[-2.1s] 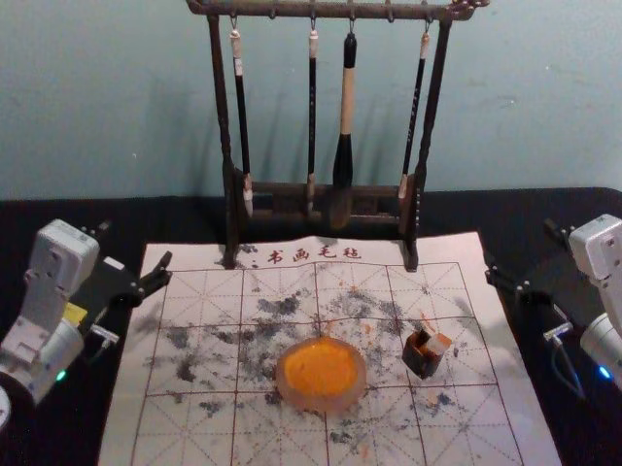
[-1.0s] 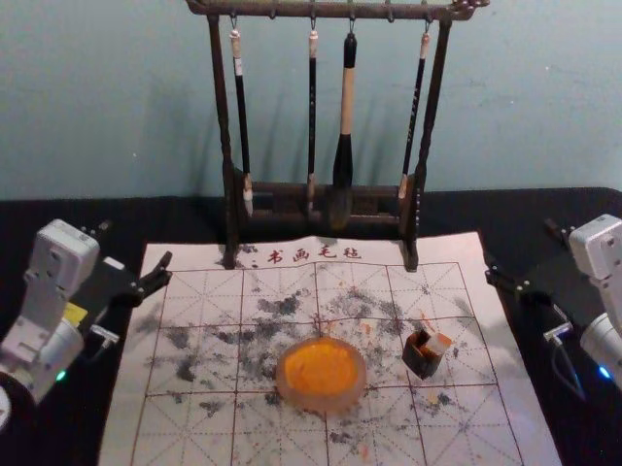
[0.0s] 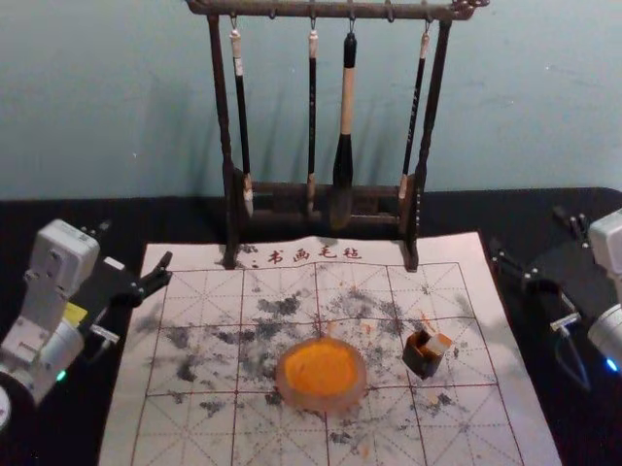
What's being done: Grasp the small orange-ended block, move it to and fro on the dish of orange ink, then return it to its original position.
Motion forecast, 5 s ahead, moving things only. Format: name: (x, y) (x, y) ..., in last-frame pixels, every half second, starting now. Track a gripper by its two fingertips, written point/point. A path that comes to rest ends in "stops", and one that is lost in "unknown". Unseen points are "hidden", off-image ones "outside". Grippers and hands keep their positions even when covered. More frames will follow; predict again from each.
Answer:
robot's right gripper: (497, 237)/(555, 208) (478, 270)/(533, 232) (453, 347)/(494, 295) (445, 367)/(481, 316) (435, 365)/(468, 315) (430, 361)/(463, 312) (430, 360)/(463, 311) (432, 356)/(460, 314) (440, 344)/(453, 325) (448, 338)/(451, 333) (448, 338)/(451, 333)

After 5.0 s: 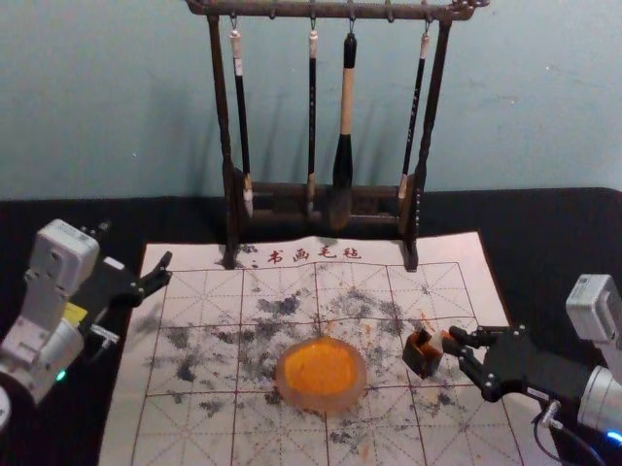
small orange-ended block: (432, 347) (435, 334) (438, 314) (417, 309) (378, 333) (361, 354) (351, 365) (342, 365) (334, 361) (342, 351) (344, 364)
robot's right gripper: (448, 338)/(451, 333) (452, 324)/(456, 319) (466, 303)/(470, 297) (432, 297)/(435, 291) (391, 323)/(393, 317) (371, 346)/(372, 339) (359, 351)/(361, 344) (350, 354)/(351, 347) (343, 349)/(344, 342) (349, 338)/(351, 331) (352, 351)/(353, 344)

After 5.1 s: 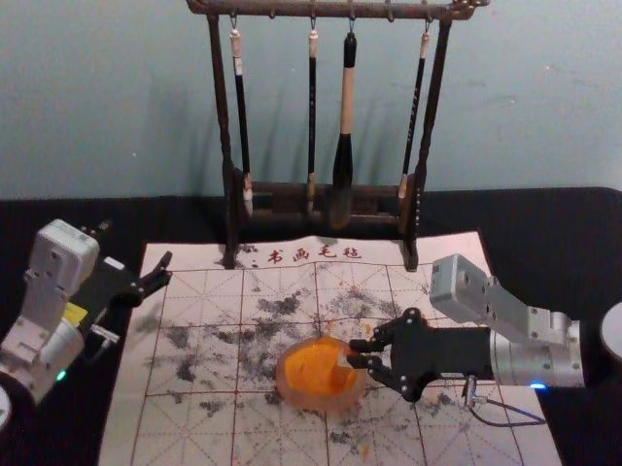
small orange-ended block: (344, 367) (328, 371) (321, 365) (323, 349) (332, 351) (342, 357) (332, 375) (322, 371) (319, 362) (330, 352) (338, 357)
robot's right gripper: (350, 355)/(351, 347) (335, 358)/(336, 350) (328, 352)/(329, 345) (329, 334)/(330, 327) (340, 332)/(342, 325) (349, 347)/(350, 340) (340, 362)/(341, 355) (328, 362)/(329, 355) (326, 349)/(327, 342) (337, 338)/(338, 331) (350, 342)/(351, 335)

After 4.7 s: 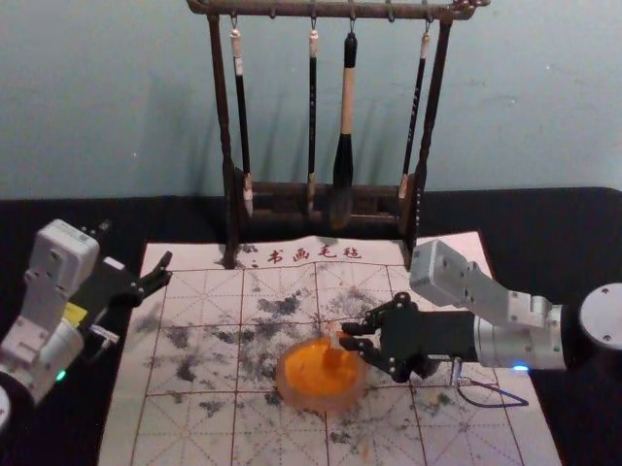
small orange-ended block: (336, 349) (339, 362) (332, 368) (335, 359) (337, 349) (341, 366) (341, 351) (378, 321) (425, 317) (440, 324) (438, 332)
robot's right gripper: (344, 337)/(345, 330) (349, 348)/(350, 341) (337, 357)/(338, 349) (333, 343)/(334, 336) (346, 339)/(347, 332) (348, 353)/(349, 346) (349, 338)/(351, 331) (390, 313)/(392, 305) (438, 308)/(441, 301) (453, 314)/(456, 308) (453, 321)/(455, 314)

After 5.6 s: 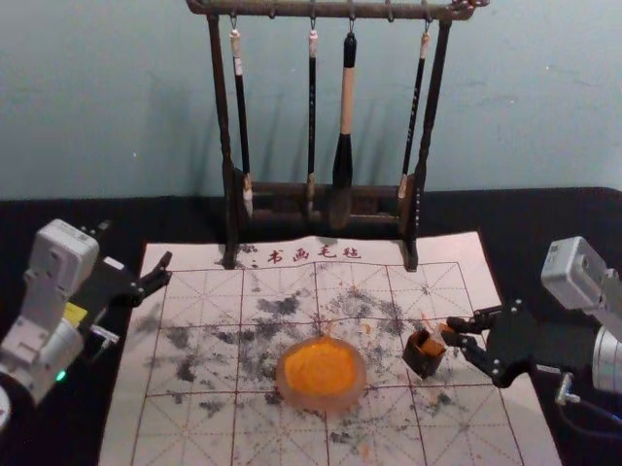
robot's right gripper: (446, 331)/(449, 324) (440, 335)/(442, 329) (440, 336)/(442, 330) (439, 336)/(441, 330) (439, 336)/(442, 330) (431, 347)/(443, 318) (427, 360)/(449, 306) (440, 285)/(479, 236) (493, 281)/(545, 245) (506, 295)/(560, 263) (504, 295)/(558, 263)

